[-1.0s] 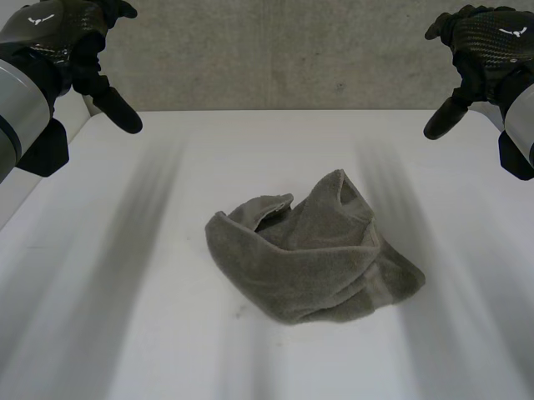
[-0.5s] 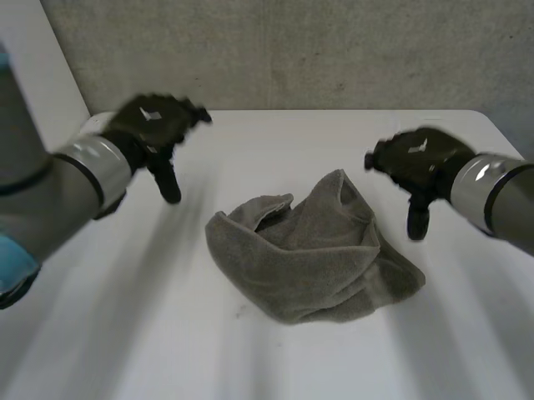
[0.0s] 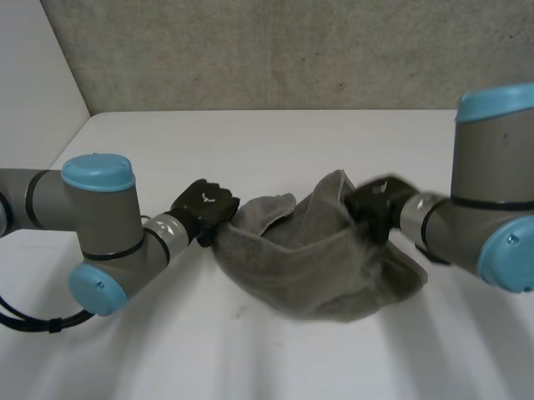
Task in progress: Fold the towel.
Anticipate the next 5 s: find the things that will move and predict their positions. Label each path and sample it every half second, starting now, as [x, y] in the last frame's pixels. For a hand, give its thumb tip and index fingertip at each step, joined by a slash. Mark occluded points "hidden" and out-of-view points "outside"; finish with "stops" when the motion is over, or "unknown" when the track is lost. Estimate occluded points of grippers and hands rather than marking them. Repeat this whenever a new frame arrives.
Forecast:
gray towel: [316, 252] [250, 79] [261, 182] [268, 246] [269, 248] [269, 248] [275, 231] [302, 204] [289, 80] [287, 172] [288, 204]
left hand: [219, 229]/[234, 208] [149, 43]/[157, 29] [176, 179]/[193, 133] [194, 261]/[222, 204] [212, 262]/[242, 224] [223, 254]/[239, 239] [200, 201]/[213, 185] [99, 116]/[117, 96] outside [136, 203]/[137, 188] [128, 202]/[129, 187]
right hand: [373, 238]/[353, 217] [382, 79]/[370, 46] [406, 187]/[388, 164] [420, 258]/[399, 239] [416, 269]/[396, 250] [415, 272]/[395, 252] [440, 220]/[424, 192] [463, 149]/[447, 133] outside [387, 265]/[365, 242] [397, 268]/[376, 241]

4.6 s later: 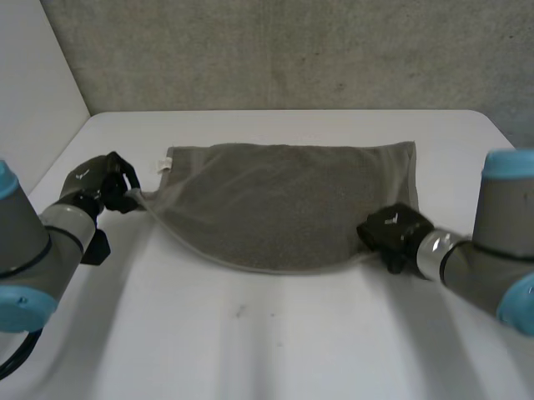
gray towel: [288, 202] [289, 204] [289, 206] [290, 207] [290, 207] [290, 207] [295, 210] [304, 222] [309, 229] [307, 224] [305, 219]
left hand: [136, 203]/[137, 188] [126, 202]/[128, 187] [116, 200]/[118, 185] [110, 199]/[113, 184] [110, 199]/[113, 184] [110, 199]/[113, 184] [108, 214]/[111, 199] [127, 212]/[131, 197] [149, 205]/[153, 179] [155, 214]/[157, 161] [161, 223]/[161, 143]
right hand: [387, 265]/[365, 242] [399, 269]/[379, 241] [411, 272]/[394, 240] [418, 277]/[404, 241] [419, 283]/[405, 242] [425, 267]/[409, 238] [461, 263]/[443, 239] [477, 240]/[457, 218] [469, 225]/[451, 204] [466, 245]/[453, 219] [463, 265]/[455, 233]

